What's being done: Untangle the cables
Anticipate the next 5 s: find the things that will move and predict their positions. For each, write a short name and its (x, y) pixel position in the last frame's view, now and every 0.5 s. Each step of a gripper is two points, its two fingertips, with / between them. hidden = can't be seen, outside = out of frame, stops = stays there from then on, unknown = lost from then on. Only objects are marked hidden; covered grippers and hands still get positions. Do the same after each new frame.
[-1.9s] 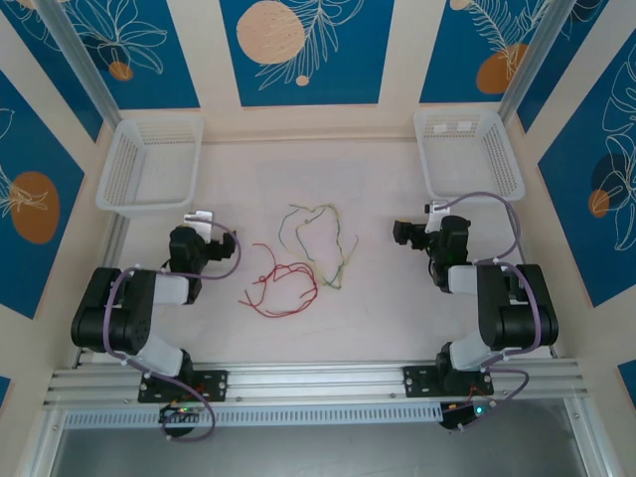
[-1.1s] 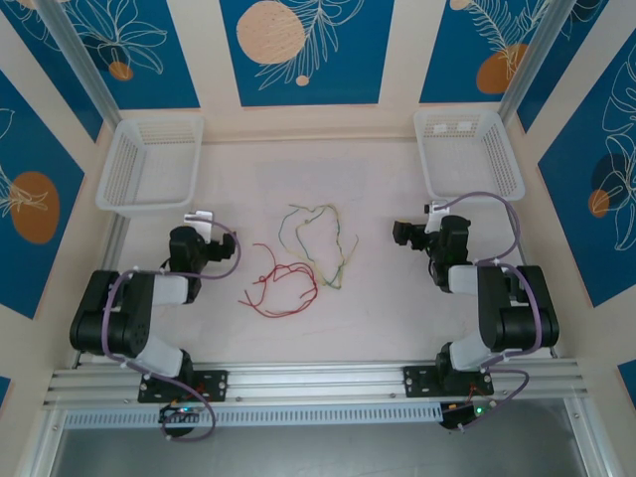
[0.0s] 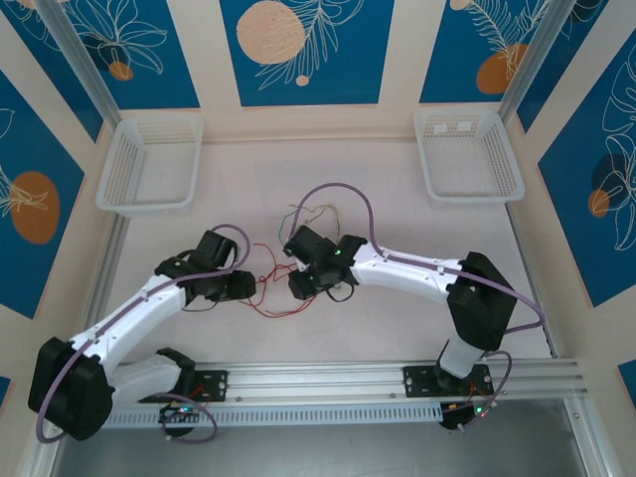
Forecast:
red cable: (289, 272) (289, 272) (287, 268) (282, 257) (290, 244) (297, 248) (304, 243) (311, 241) (306, 238) (302, 238) (341, 233)
red cable with small loop: (280, 281) (280, 281) (278, 278) (273, 265) (276, 254) (281, 256) (292, 254) (297, 254) (284, 250) (262, 241) (253, 236)
red cable: (286, 299) (286, 299) (284, 297) (277, 288) (290, 275) (288, 273) (301, 274) (308, 275) (297, 271) (279, 249) (296, 251)
robot's left gripper: (235, 291)/(251, 289) (254, 295)/(269, 294) (257, 293)/(257, 293) (256, 276)/(256, 276) (261, 268)/(261, 268) (267, 271)/(267, 271) (275, 269)/(275, 269) (278, 268)/(278, 268) (263, 260)/(263, 261) (244, 251)/(244, 251) (220, 253)/(220, 253)
robot's right gripper: (298, 289)/(304, 286) (305, 280)/(315, 277) (307, 283)/(317, 280) (311, 275)/(324, 273) (317, 261)/(329, 260) (326, 247)/(342, 242) (306, 262)/(319, 247) (284, 233)/(292, 225) (286, 227)/(286, 227) (307, 239)/(307, 239) (372, 214)/(372, 214)

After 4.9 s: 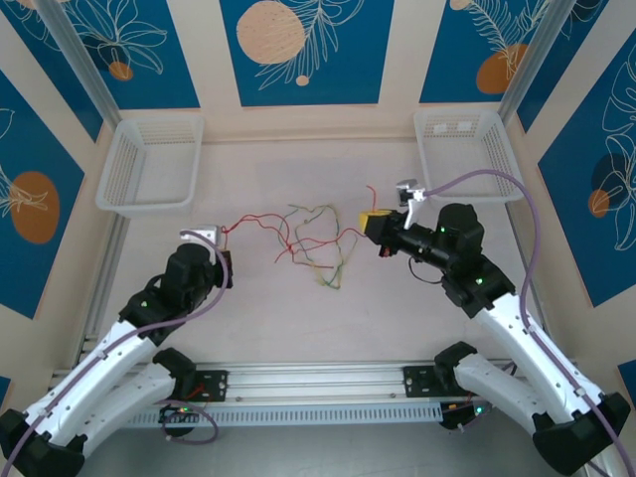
red cable: (337, 234) (360, 231) (391, 236) (409, 242) (398, 234) (413, 171) (464, 112) (451, 106) (436, 123) (443, 150) (458, 175)
red cable with small loop: (253, 236) (249, 240) (240, 244) (233, 244) (231, 240) (234, 238) (244, 234) stops
red cable: (296, 251) (293, 247) (290, 249) (287, 247) (285, 241) (287, 240) (294, 238) stops
robot's left gripper: (226, 253)/(226, 253) (210, 254)/(210, 254) (208, 254)/(208, 254) (201, 255)/(201, 255) (203, 254)/(203, 254) (203, 253)/(203, 253) (220, 244)/(220, 244) (219, 243)/(219, 243) (218, 244)/(218, 244) stops
robot's right gripper: (360, 216)/(360, 216) (410, 208)/(410, 208) (441, 212)/(441, 212) (460, 214)/(460, 214) (421, 199)/(421, 199) (442, 132)/(442, 132) (493, 58)/(493, 58) (483, 42)/(483, 42) (422, 60)/(423, 60) (469, 99)/(469, 99) (453, 146)/(470, 146)

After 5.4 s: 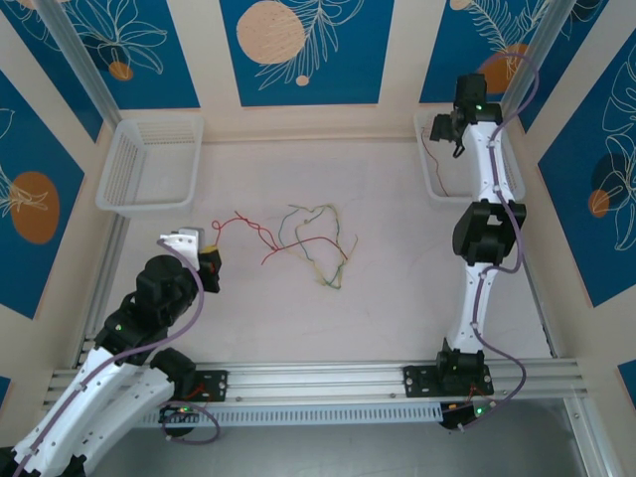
red cable with small loop: (240, 232) (241, 234) (258, 242) (267, 240) (267, 238) (268, 232) (266, 222) (265, 212) (282, 194) (310, 187) (331, 184)
red cable: (295, 240) (295, 240) (306, 243) (310, 247) (310, 250) (311, 258) (312, 268) (313, 278) (324, 306) (333, 319) (332, 319)
robot's left gripper: (216, 248)/(216, 248) (216, 249)/(216, 249) (233, 251)/(233, 251) (244, 250)/(244, 250) (242, 249)/(242, 249) (232, 244)/(241, 249) (206, 243)/(232, 248) (214, 244)/(223, 246) (247, 246)/(262, 254) (285, 271)/(303, 284) (293, 287)/(312, 300)
robot's right gripper: (443, 135)/(475, 140) (419, 167)/(446, 174) (300, 229)/(313, 213) (273, 255)/(286, 236) (289, 253)/(301, 238) (296, 247)/(296, 247) (289, 246)/(289, 246) (296, 221)/(296, 221) (298, 217)/(298, 217) (339, 214)/(339, 214) (354, 209)/(354, 209)

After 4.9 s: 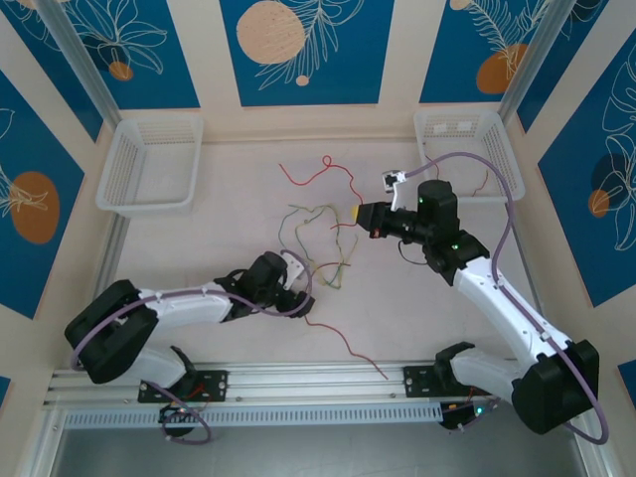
red cable with small loop: (330, 184) (335, 186) (353, 178) (392, 152) (459, 126) (461, 159) (463, 165) stops
red cable: (333, 319) (328, 318) (296, 304) (264, 281) (293, 229) (291, 243) (299, 244) (305, 245) (307, 246) (309, 249) (312, 254)
robot's left gripper: (292, 286)/(311, 300) (305, 289)/(305, 289) (279, 274)/(279, 274) (238, 246)/(238, 247) (264, 202)/(264, 202) (269, 218)/(269, 218) (281, 219)/(281, 219) (286, 215)/(287, 215) (292, 218)/(292, 218) (291, 217)/(291, 217) (271, 214)/(286, 217)
robot's right gripper: (353, 209)/(353, 209) (359, 210)/(359, 210) (371, 206)/(371, 206) (405, 184)/(405, 184) (459, 153)/(459, 153) (463, 158)/(471, 169) (448, 148)/(465, 164) (348, 234)/(363, 219) (307, 272)/(318, 250) (300, 264)/(300, 264) (303, 256)/(303, 256)

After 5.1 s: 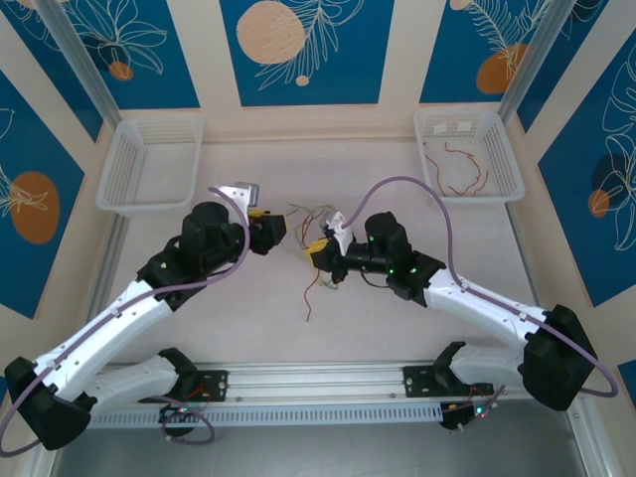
red cable: (313, 254) (342, 227) (393, 182) (457, 136) (480, 130) (455, 153) (449, 155) stops
robot's left gripper: (269, 214)/(284, 216) (266, 223)/(281, 226) (285, 231)/(303, 240) (279, 233)/(297, 243) (270, 238)/(288, 249) (271, 239)/(290, 250) (275, 241)/(293, 251) (265, 239)/(290, 243) (272, 251)/(298, 252) (281, 253)/(301, 254) (292, 251)/(296, 251)
robot's right gripper: (307, 251)/(307, 251) (326, 233)/(326, 233) (397, 167)/(397, 167) (468, 106)/(468, 106) (471, 111)/(471, 111) (435, 144)/(452, 147) (440, 139)/(468, 145) (359, 188)/(388, 184) (350, 236)/(376, 239) (349, 241)/(364, 244) (354, 243)/(354, 243)

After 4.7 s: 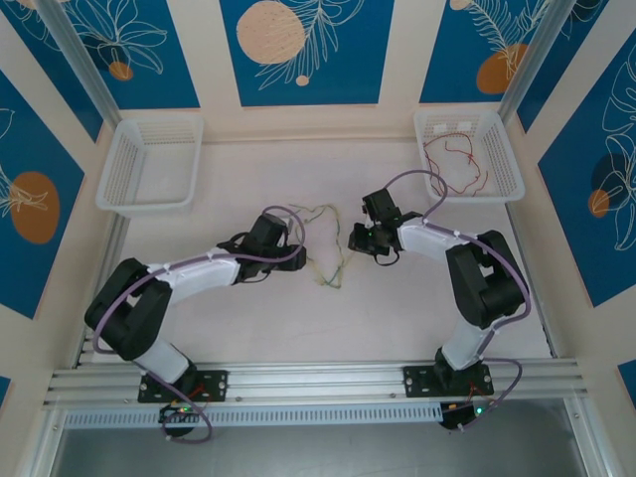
green and yellow cable: (324, 245) (323, 249) (335, 254) (365, 247) (359, 253) (329, 268) (299, 283) (316, 267) (324, 264) (328, 263) (333, 258)
yellow and green cable: (313, 243) (312, 246) (324, 253) (350, 243) (342, 255) (313, 282) (283, 309) (303, 278) (310, 270) stops
robot's left gripper: (284, 255)/(301, 255) (291, 249)/(292, 249) (280, 247)/(280, 247) (242, 243)/(242, 243) (221, 247)/(221, 247) (221, 245)/(238, 240) (264, 239)/(289, 238) (253, 246)/(281, 245) (258, 257)/(284, 256) (275, 268)/(284, 268) (268, 256)/(268, 256)
robot's right gripper: (354, 244)/(358, 245) (359, 235)/(359, 235) (376, 242)/(376, 242) (402, 234)/(402, 234) (416, 238)/(416, 238) (414, 230)/(414, 230) (345, 244)/(345, 244) (361, 240)/(361, 240) (367, 239)/(367, 239) (369, 240)/(369, 240) (386, 232)/(386, 232)

